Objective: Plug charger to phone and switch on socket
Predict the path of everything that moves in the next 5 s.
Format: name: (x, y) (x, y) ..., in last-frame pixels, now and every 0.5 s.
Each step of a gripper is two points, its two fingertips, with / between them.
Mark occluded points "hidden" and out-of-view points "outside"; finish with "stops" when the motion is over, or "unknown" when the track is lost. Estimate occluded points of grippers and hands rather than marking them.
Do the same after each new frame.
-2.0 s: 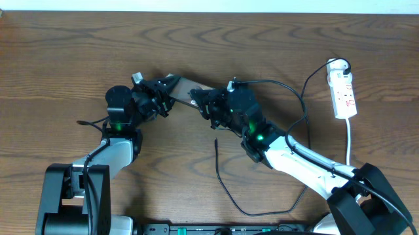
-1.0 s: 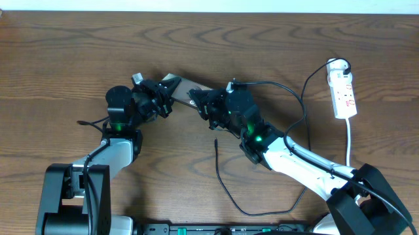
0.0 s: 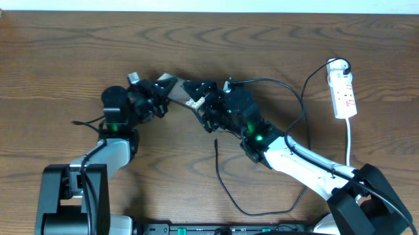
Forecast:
Galaxy smartphone: (186, 95) (163, 101) (141, 108) stops
robot's left gripper: (175, 80)/(174, 79) (142, 82)/(141, 82) (139, 89)/(139, 89) stops
robot's right gripper: (186, 85)/(193, 108) (202, 86)/(213, 103) (211, 96)/(234, 106) (213, 133)/(243, 136) (216, 155)/(244, 158) (207, 146)/(235, 150) (211, 149)/(238, 153) (222, 150)/(246, 155) (215, 142)/(241, 150) (221, 142)/(244, 152) (222, 143)/(241, 151)

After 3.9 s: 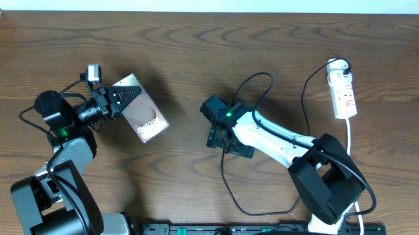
black charger cable: (284, 151) (284, 151) (285, 151) (285, 151) (285, 151) (285, 151) (286, 151) (284, 140) (279, 136) (273, 141) (268, 147)
robot's right gripper: (217, 143)/(243, 151) (221, 141)/(244, 152) (221, 142)/(241, 151) (227, 145)/(236, 148) (230, 146)/(234, 147) (232, 146)/(232, 146) (234, 142)/(234, 142) (227, 115)/(227, 115) (213, 118)/(213, 118) (198, 133)/(198, 133) (182, 151)/(182, 151)

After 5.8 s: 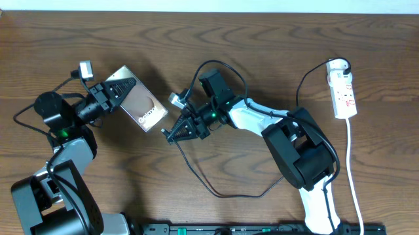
robot's right gripper: (168, 139)/(168, 139) (165, 133)/(165, 133) (164, 132)/(164, 132) (163, 131)/(163, 131) (164, 129)/(164, 129) stops

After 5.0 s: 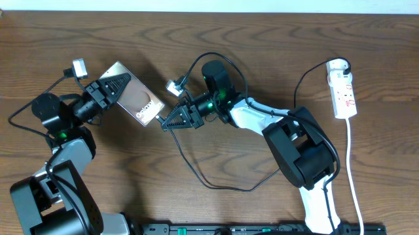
Galaxy smartphone: (132, 93) (133, 93) (133, 93) (132, 92) (132, 92) (132, 92) (132, 92) (133, 91) (134, 92) (136, 95) (136, 104)
robot's left gripper: (129, 76)/(129, 76) (130, 75)/(130, 75) (131, 76)/(131, 76) (130, 75)/(130, 75) (130, 75)/(130, 75) (130, 75)/(130, 75) (130, 75)/(131, 75) (132, 74)/(132, 74) (132, 75)/(132, 75) (135, 78)/(136, 78) (135, 85)/(135, 85)
robot's right gripper: (163, 126)/(163, 126) (163, 126)/(163, 126) (163, 126)/(163, 126) (163, 126)/(163, 126) (162, 125)/(162, 125) (162, 125)/(162, 125) (162, 125)/(162, 125) (162, 124)/(162, 124) (162, 124)/(162, 124) (162, 125)/(162, 125) (161, 122)/(160, 114)

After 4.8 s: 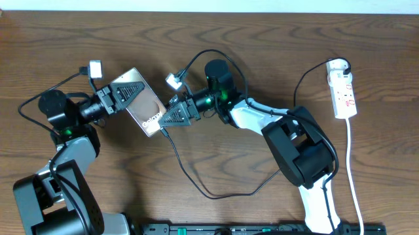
Galaxy smartphone: (141, 102) (129, 106) (122, 110) (124, 114) (130, 126) (136, 137) (136, 138) (138, 138) (142, 138) stops
black charger cable: (257, 140) (254, 140) (252, 140) (253, 140) (255, 145) (257, 148) stops
robot's left gripper: (142, 85)/(142, 85) (126, 86)/(126, 86) (118, 94)/(118, 94) (119, 103)/(119, 103) (119, 124)/(119, 123) (128, 130)/(128, 129) (127, 132)/(129, 125) (127, 135)/(131, 122) (127, 144)/(131, 129) (124, 149)/(130, 132) (117, 162)/(126, 142)
robot's right gripper: (160, 122)/(159, 115) (162, 121)/(161, 113) (169, 114)/(172, 111) (202, 102)/(224, 104) (223, 94)/(252, 92) (231, 96)/(261, 95) stops

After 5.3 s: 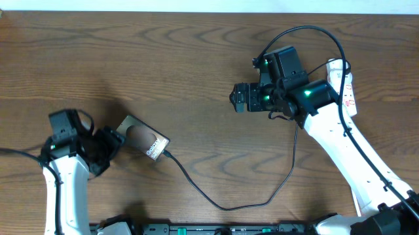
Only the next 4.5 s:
robot's left gripper: (106, 158)/(122, 138) (110, 113)/(139, 101) (134, 107)/(169, 107) stops
robot's right gripper: (232, 97)/(262, 96) (232, 97)/(262, 96) (232, 97)/(263, 96) (243, 98)/(275, 99) (328, 80)/(360, 95) (351, 86)/(382, 103) (351, 72)/(380, 85) (343, 70)/(369, 79) (331, 75)/(354, 82) (326, 77)/(349, 83)

